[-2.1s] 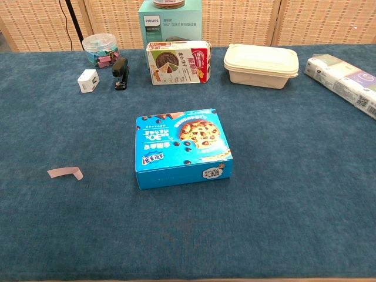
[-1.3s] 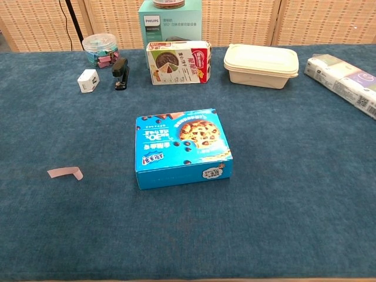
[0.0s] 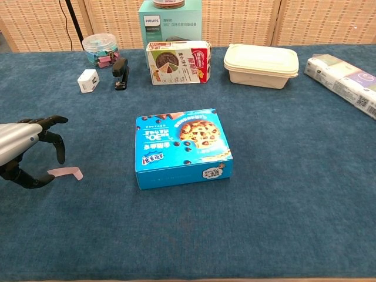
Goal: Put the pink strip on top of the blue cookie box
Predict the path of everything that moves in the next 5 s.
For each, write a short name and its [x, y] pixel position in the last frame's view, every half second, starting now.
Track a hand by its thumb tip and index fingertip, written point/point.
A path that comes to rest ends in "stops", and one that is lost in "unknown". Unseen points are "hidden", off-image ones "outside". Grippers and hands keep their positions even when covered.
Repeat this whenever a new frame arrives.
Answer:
pink paper strip: [66, 172] [66, 172] [66, 172] [69, 166] [82, 144] [116, 121] [152, 120] [172, 122] [186, 124] stops
left robot hand: [53, 177]/[62, 162] [59, 177]/[65, 167] [63, 173]/[66, 167] [66, 165]/[68, 162] [80, 141]/[82, 138] [114, 117]/[117, 114] [149, 116]/[153, 113] [167, 118]/[174, 114] [176, 120]/[190, 111] [153, 99]/[171, 56] [115, 76]/[128, 21]

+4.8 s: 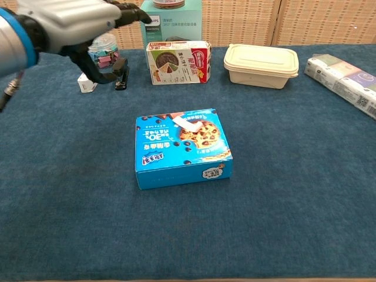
pink paper strip: [187, 125] [187, 125] [187, 125] [187, 125] [187, 125] [189, 125] [194, 122] [199, 123] stops
right robot hand: outside outside [359, 110]/[311, 88] [274, 108]/[240, 98] [224, 116]/[198, 113] [222, 122]/[197, 121] [228, 129]/[206, 129] [235, 129]/[214, 130] [236, 131]/[215, 133] [228, 138]/[209, 141] [235, 131]/[216, 134]

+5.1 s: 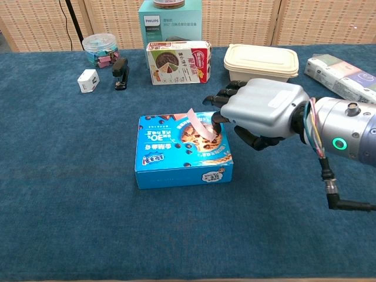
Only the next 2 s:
right robot hand: [237, 129]/[218, 132] [227, 136]/[209, 140] [233, 135]/[217, 138] [238, 128]/[223, 132] [221, 137]/[204, 142]

